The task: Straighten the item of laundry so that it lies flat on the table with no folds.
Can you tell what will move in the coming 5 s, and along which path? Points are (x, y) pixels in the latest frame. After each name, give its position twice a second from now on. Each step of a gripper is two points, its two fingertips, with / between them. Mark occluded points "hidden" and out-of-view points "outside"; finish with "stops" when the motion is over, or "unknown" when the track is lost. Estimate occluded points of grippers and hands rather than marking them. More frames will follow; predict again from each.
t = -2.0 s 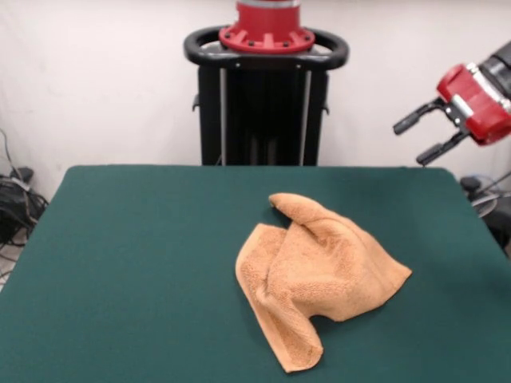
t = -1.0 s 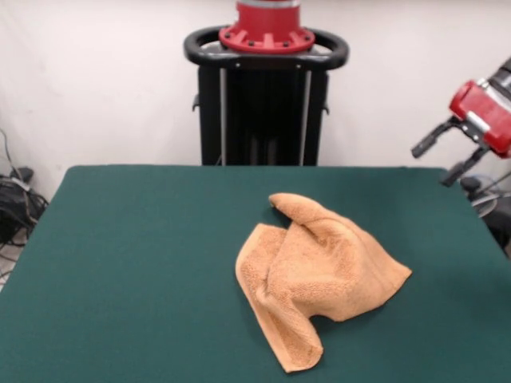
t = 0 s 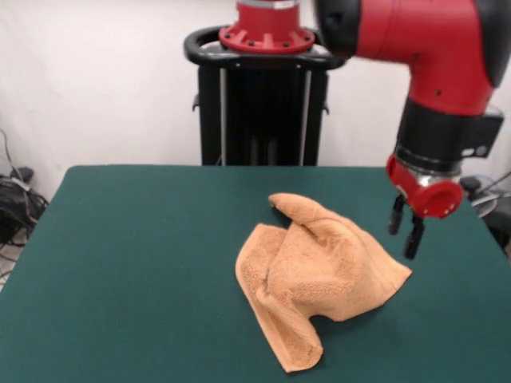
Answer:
orange towel: (315, 274) (315, 274) (315, 274) (315, 274) (315, 274) (315, 274) (315, 274) (315, 274) (316, 275) (319, 276) (326, 275)
gripper: (405, 252)/(393, 235) (432, 253)/(416, 236) (444, 242)/(444, 242) (442, 237)/(442, 237) (439, 233)/(439, 233) (414, 229)/(414, 229) (385, 231)/(385, 231) (344, 237)/(344, 237) (341, 252)/(341, 252) (344, 259)/(344, 259) (354, 261)/(354, 261)

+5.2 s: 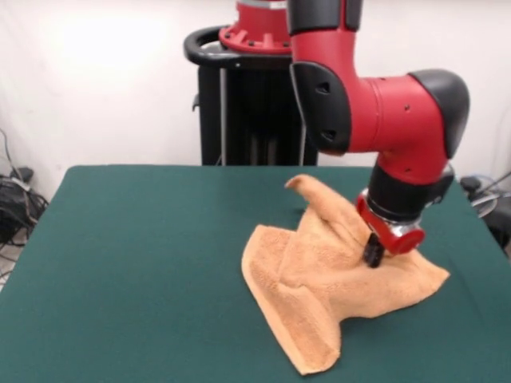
orange towel: (335, 274) (358, 272) (369, 272) (379, 270) (393, 268) (400, 267) stops
gripper: (368, 262)/(368, 262) (403, 264)/(403, 264) (421, 261)/(421, 261) (432, 258)/(432, 258) (454, 244)/(454, 244) (471, 230)/(471, 230) (483, 214)/(483, 214) (432, 176)/(432, 176) (423, 177)/(423, 177) (417, 222)/(417, 222) (403, 255)/(403, 255)

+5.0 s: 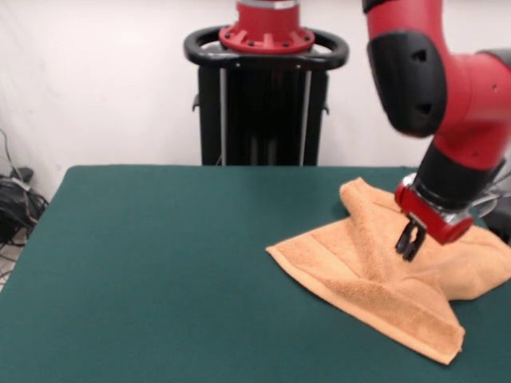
orange towel: (400, 267) (400, 267) (400, 267) (400, 267) (400, 267) (400, 267) (400, 267) (399, 268) (397, 269) (386, 273) (386, 273)
gripper: (404, 255)/(404, 255) (399, 256)/(399, 256) (393, 255)/(393, 255) (386, 242)/(386, 242) (355, 238)/(355, 238) (329, 244)/(329, 244) (329, 261)/(329, 261) (325, 271)/(325, 271) (320, 278)/(320, 278) (300, 295)/(300, 295) (255, 313)/(255, 313)

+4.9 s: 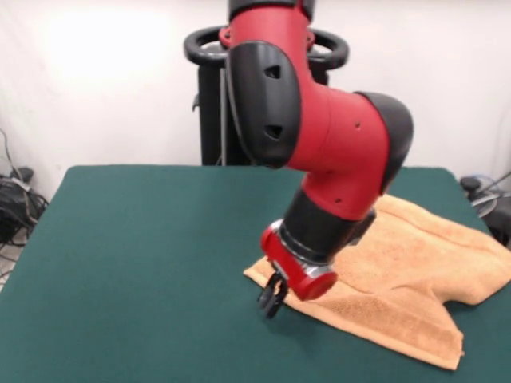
orange towel: (386, 273) (386, 273) (386, 273) (386, 273) (386, 273) (386, 273) (386, 273) (386, 273) (378, 278) (352, 294) (331, 301)
gripper: (262, 310)/(262, 310) (236, 321)/(236, 320) (250, 285)/(250, 285) (272, 258)/(272, 258) (283, 262)/(283, 262) (292, 279)/(292, 279) (292, 279)/(292, 279) (291, 280)/(291, 280) (280, 290)/(280, 290) (254, 317)/(254, 317) (232, 339)/(232, 339)

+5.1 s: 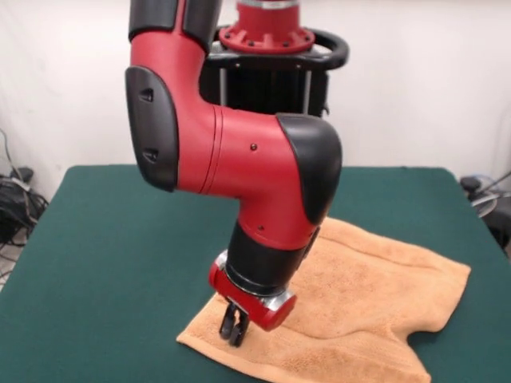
gripper: (231, 340)/(231, 340) (244, 290)/(244, 290) (272, 216)/(272, 216) (302, 235)/(302, 235) (319, 256)/(319, 256) (307, 244)/(307, 244) (287, 237)/(287, 237) (282, 242)/(282, 242) stops

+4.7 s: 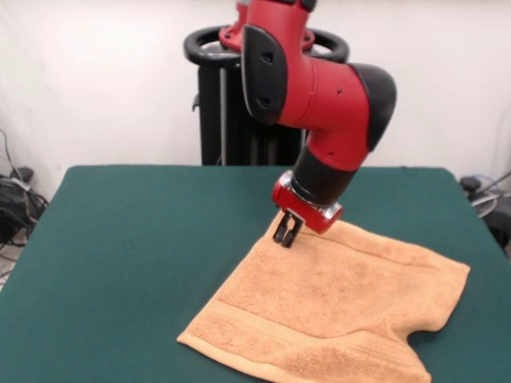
gripper: (282, 243)/(282, 243) (281, 241)/(281, 241) (278, 239)/(278, 239) (262, 221)/(262, 221) (245, 195)/(245, 195) (240, 176)/(240, 176) (276, 127)/(276, 127) (307, 122)/(307, 122) (311, 167)/(311, 167) (301, 204)/(301, 204) (297, 217)/(297, 217)

